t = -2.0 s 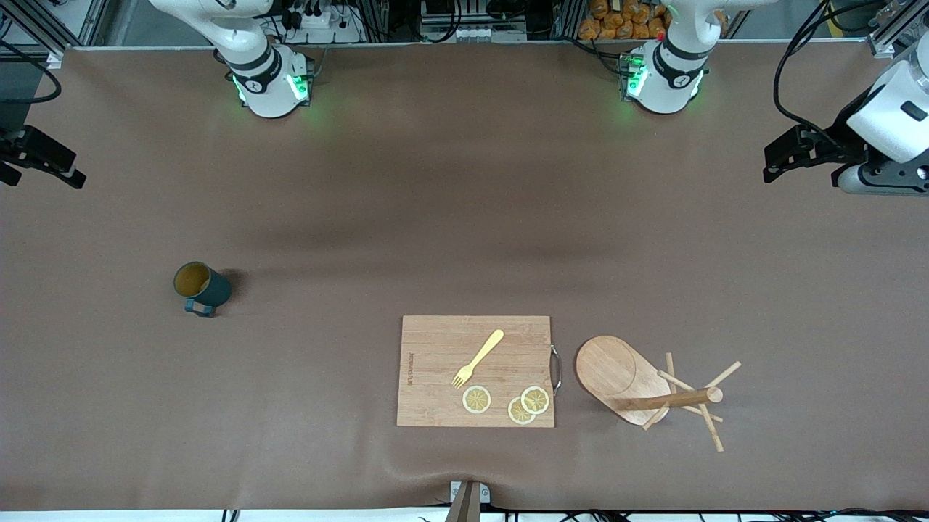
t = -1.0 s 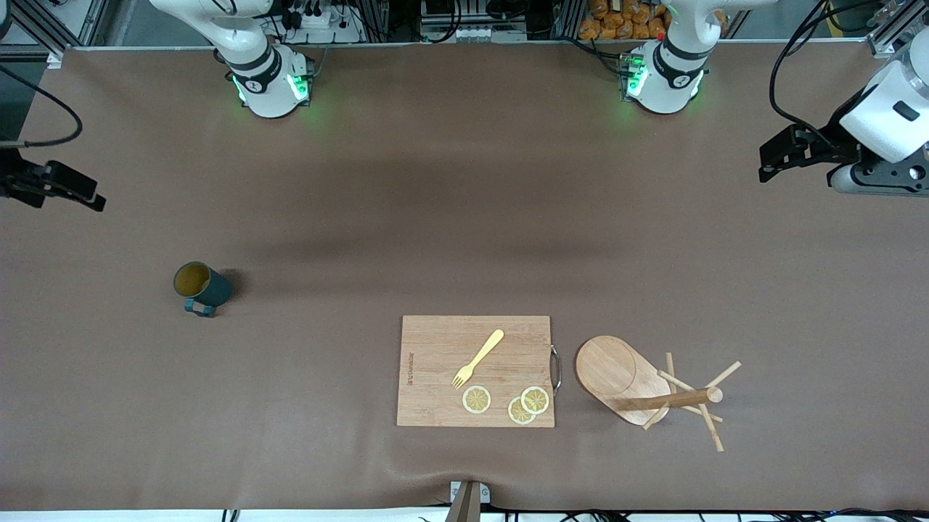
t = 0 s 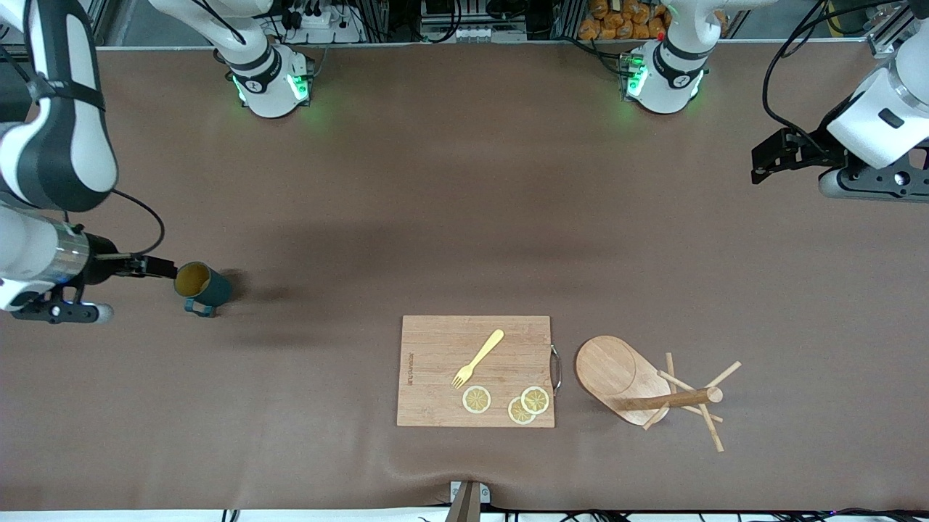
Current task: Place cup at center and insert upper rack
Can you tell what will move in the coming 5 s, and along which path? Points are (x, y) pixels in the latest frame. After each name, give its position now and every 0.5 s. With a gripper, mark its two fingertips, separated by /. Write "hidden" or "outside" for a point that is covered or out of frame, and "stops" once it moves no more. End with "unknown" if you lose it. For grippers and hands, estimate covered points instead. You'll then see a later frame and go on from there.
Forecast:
dark teal mug: (203, 287) (203, 287) (203, 287) (204, 287) (206, 287) (209, 287) (225, 277) (280, 258) (361, 236) (425, 215) (459, 205)
robot's right gripper: (123, 270)/(170, 272) (159, 278)/(201, 280) (178, 281)/(212, 284) (193, 277)/(221, 279) (208, 278)/(220, 279) (215, 278)/(216, 278) (221, 271)/(223, 271) (277, 257)/(279, 257) (365, 237)/(367, 238) (433, 216)/(434, 218) (480, 222)/(481, 224)

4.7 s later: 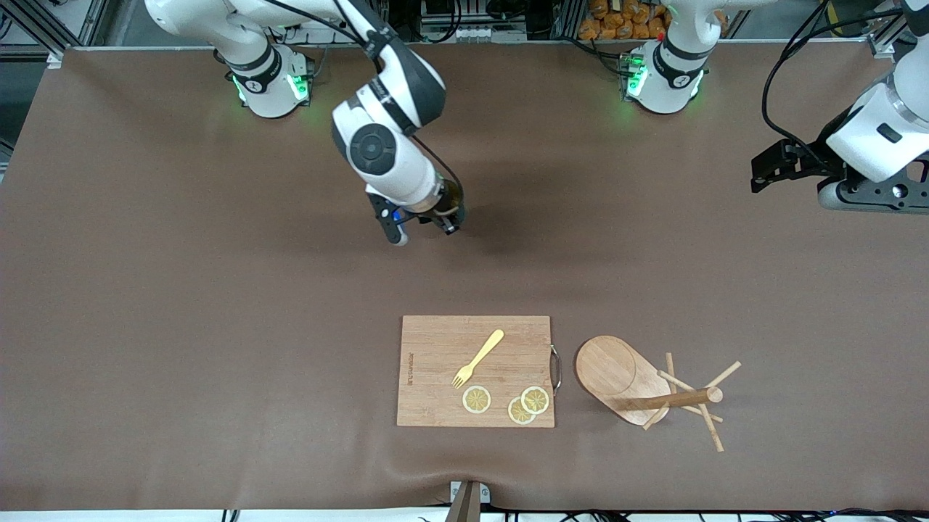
dark teal mug: (446, 207) (467, 204) (488, 201) (497, 201) stops
robot's left gripper: (755, 188)/(816, 192) (755, 189)/(816, 193) (753, 189)/(814, 194) (753, 190)/(814, 194) (756, 191)/(817, 194) (757, 191)/(817, 194) (747, 190)/(807, 193) (719, 186)/(779, 188) (700, 184)/(759, 184) (688, 182)/(746, 182) (625, 183)/(682, 180)
robot's right gripper: (451, 215)/(452, 216) (485, 226)/(485, 227) (497, 215)/(497, 217) (500, 211)/(501, 212) (502, 211)/(502, 212) (500, 205)/(505, 218) (496, 191)/(509, 225) (492, 190)/(504, 227) (462, 198)/(476, 238) (391, 213)/(412, 253) (303, 226)/(332, 262)

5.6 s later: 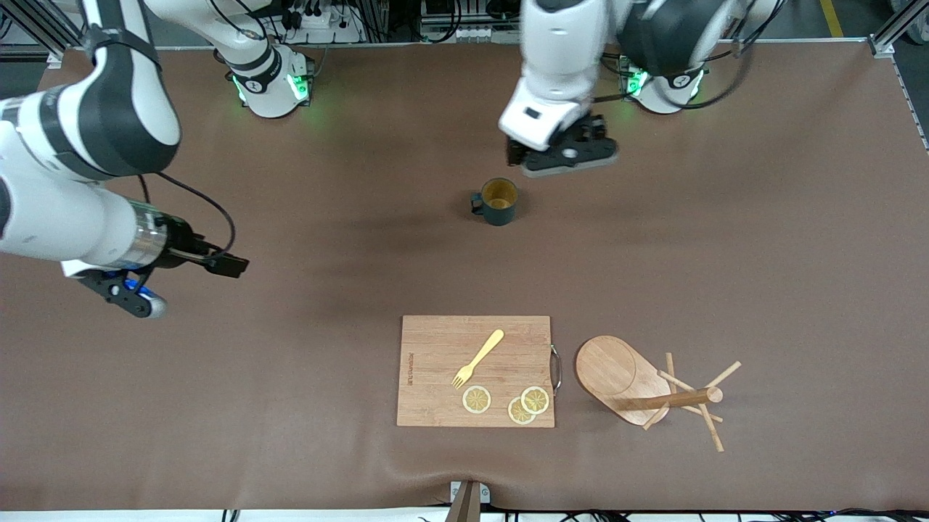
dark teal mug: (498, 202) (498, 202) (498, 202) (498, 202) (498, 202) (498, 202) (498, 204) (495, 210) (486, 215) (490, 232) (504, 254)
robot's left gripper: (526, 171)/(577, 162) (445, 162)/(489, 151) (415, 163)/(452, 151) (427, 176)/(460, 160) (439, 202)/(471, 186) (442, 211)/(474, 197) (444, 227)/(478, 213) (450, 233)/(477, 223) (463, 232)/(465, 231) (460, 248)/(462, 247) (470, 275)/(472, 274)
robot's right gripper: (201, 242)/(242, 264) (105, 256)/(153, 258) (83, 219)/(134, 217) (64, 196)/(119, 194) (66, 211)/(121, 210) (35, 211)/(96, 210) (28, 213)/(91, 211) (26, 213)/(88, 212) (19, 214)/(82, 214) stops

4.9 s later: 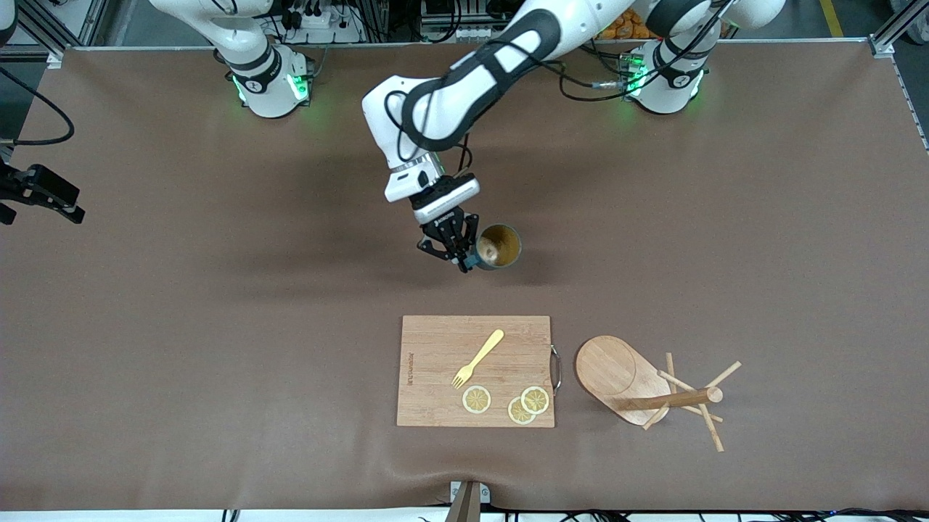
dark teal mug: (495, 248) (545, 279) (578, 305) (587, 328) (612, 353) (614, 363) (627, 366) (643, 370) (654, 373) (660, 372) (662, 369)
robot's left gripper: (466, 271)/(468, 270) (499, 288)/(500, 286) (561, 331)/(562, 328) (586, 366)/(586, 363) (601, 390)/(601, 388) (604, 398)/(604, 395) (618, 401)/(618, 399) (636, 405)/(636, 402) (653, 409)/(653, 406) (668, 421)/(664, 401) (693, 434)/(679, 385)

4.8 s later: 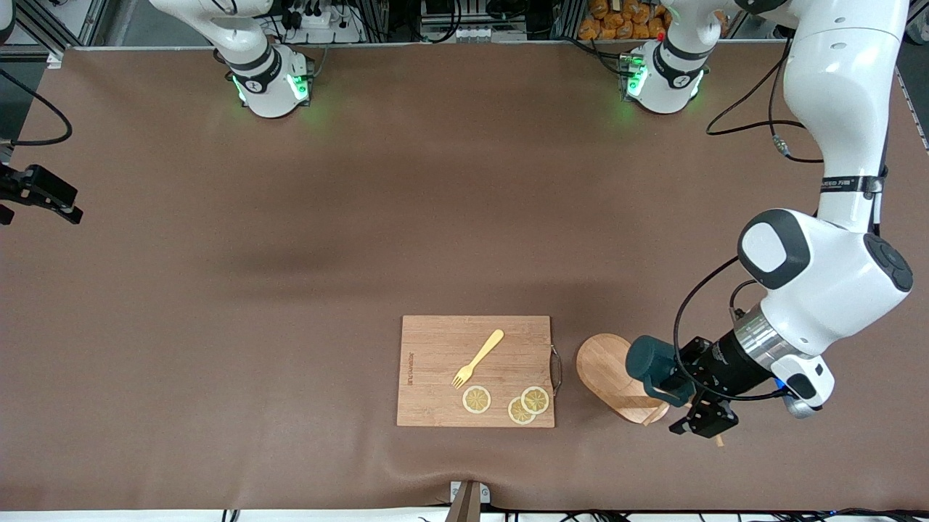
robot's left gripper: (675, 430)/(665, 391) (702, 421)/(693, 371) (717, 365)/(732, 324) (737, 279)/(777, 257) (787, 206)/(843, 200) (785, 153)/(846, 158) (780, 146)/(847, 152) (779, 147)/(843, 150) stops

